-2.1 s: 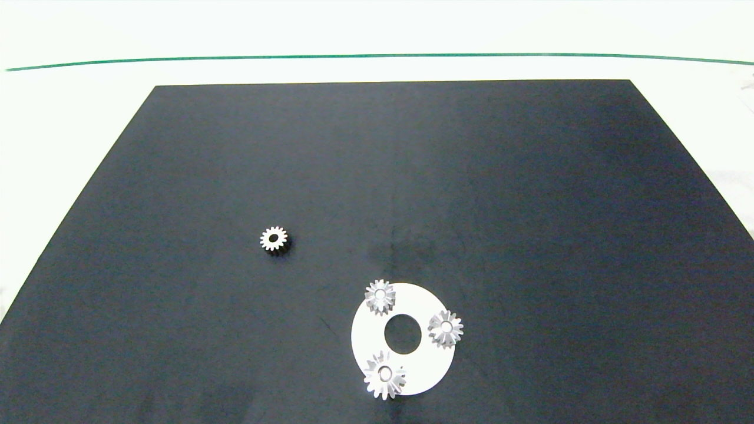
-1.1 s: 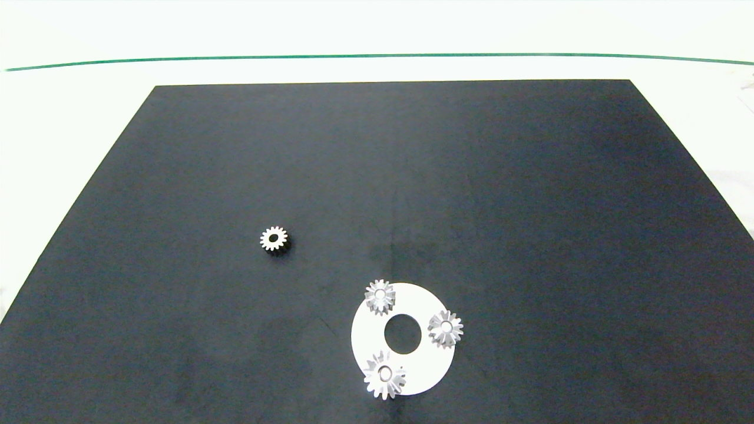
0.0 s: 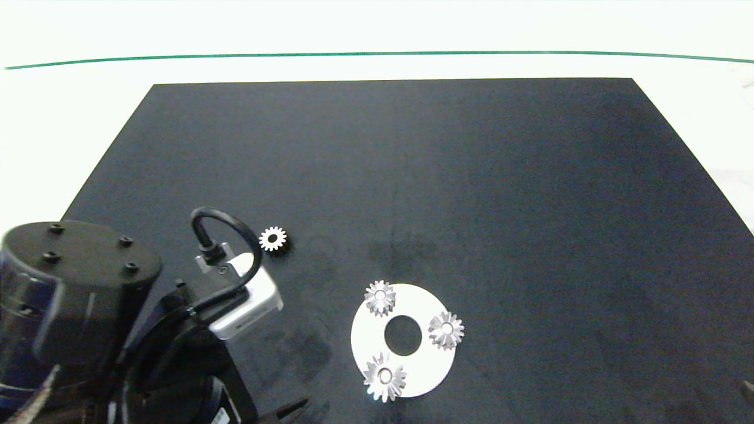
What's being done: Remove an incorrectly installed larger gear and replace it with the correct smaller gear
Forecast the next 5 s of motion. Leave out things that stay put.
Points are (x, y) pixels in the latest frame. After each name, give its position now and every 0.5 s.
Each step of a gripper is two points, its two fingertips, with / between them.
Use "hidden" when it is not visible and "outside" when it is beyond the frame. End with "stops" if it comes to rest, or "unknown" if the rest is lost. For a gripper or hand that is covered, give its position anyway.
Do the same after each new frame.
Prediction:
larger silver gear: (384, 376) (384, 376) (384, 376) hidden hidden hidden hidden hidden hidden (324, 326) (294, 323)
robot's left gripper: (263, 313)/(312, 391) (319, 350)/outside (346, 331)/(389, 414) (364, 329)/(404, 403) (368, 342)/(401, 405) (378, 349)/(405, 400) (388, 356)/(409, 394) (391, 356)/(406, 384) (376, 329)/(394, 355) (307, 311)/(325, 331) (276, 293)/(325, 342)
robot's right gripper: outside outside outside (753, 398)/outside (751, 398)/outside (749, 398)/outside stops

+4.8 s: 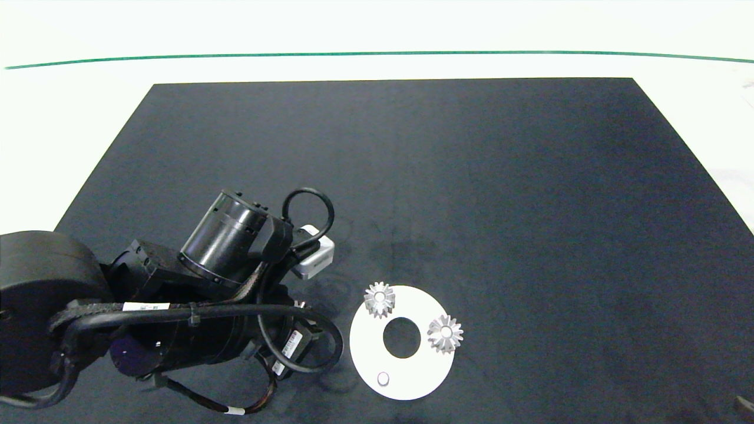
smaller silver gear: hidden hidden hidden (271, 241) (268, 252) (266, 259) hidden hidden hidden hidden hidden
robot's left gripper: (295, 307)/(312, 324) (271, 291)/(320, 340) (275, 203)/(330, 237) (225, 206)/(280, 221) (208, 225)/(268, 238) (227, 239)/(287, 253) (230, 244)/(286, 258) (234, 250)/(281, 262) (239, 251)/(276, 261) (240, 253)/(268, 261) (243, 258)/(262, 263)

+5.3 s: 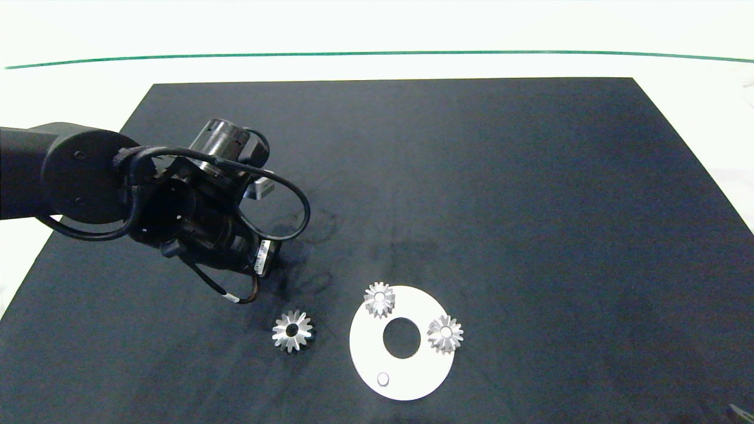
smaller silver gear: hidden hidden (250, 238) (263, 253) (311, 303) hidden hidden hidden hidden hidden hidden
robot's left gripper: (247, 256)/(260, 260) (251, 253)/(261, 256) (240, 239)/(251, 242) (235, 250)/(248, 254) (301, 313)/(315, 321) (353, 355)/(367, 366) (379, 367)/(391, 378) (366, 368)/(377, 379) (364, 374)/(375, 385) (369, 373)/(380, 384) (376, 376)/(387, 387)
robot's right gripper: (740, 409)/outside outside (742, 408)/outside stops

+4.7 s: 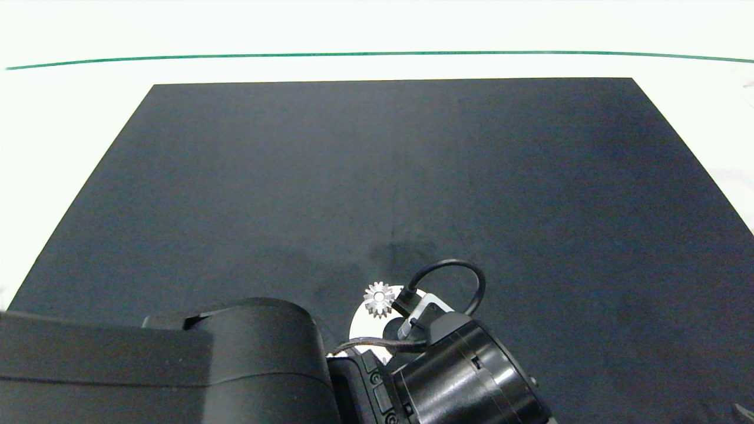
robot's left gripper: (374, 374)/(386, 385) (376, 377)/(387, 388) (377, 370)/(388, 380) (375, 368)/(386, 378) (376, 368)/(388, 378) (379, 373)/(391, 382) (379, 373)/(391, 382) (373, 376)/(384, 385) (376, 376)/(388, 385) (379, 380)/(391, 388) (333, 368)/(403, 423)

